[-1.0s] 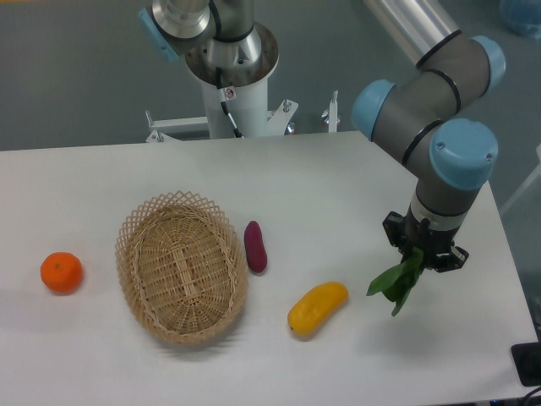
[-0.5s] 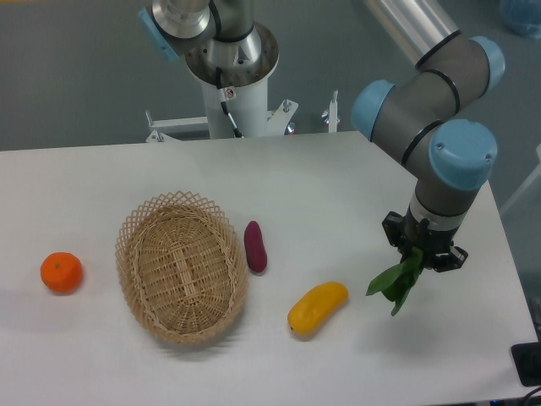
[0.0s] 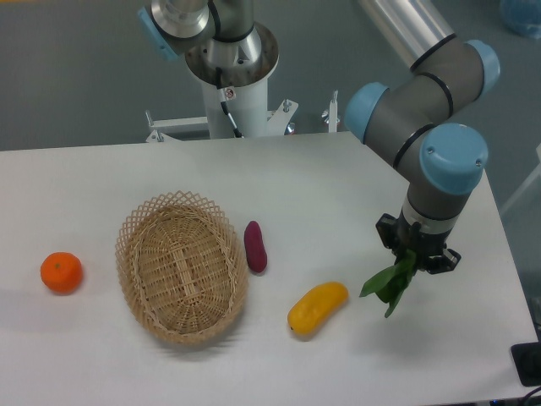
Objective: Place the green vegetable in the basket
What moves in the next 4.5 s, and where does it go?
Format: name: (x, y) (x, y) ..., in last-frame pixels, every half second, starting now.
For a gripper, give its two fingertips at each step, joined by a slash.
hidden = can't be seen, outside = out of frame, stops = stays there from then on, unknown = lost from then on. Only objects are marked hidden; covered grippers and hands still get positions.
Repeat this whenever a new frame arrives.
green bok choy: (402, 273) (349, 277) (295, 281) (240, 282) (188, 260) (183, 269) (183, 282) stops
gripper: (416, 271)/(399, 261) (374, 279)/(358, 269) (307, 282)/(292, 270) (257, 282)/(245, 270) (209, 260)/(198, 247) (193, 259)/(173, 231) (201, 266)/(175, 232) (283, 282)/(248, 251) (374, 275)/(335, 244) (428, 272)/(387, 239)

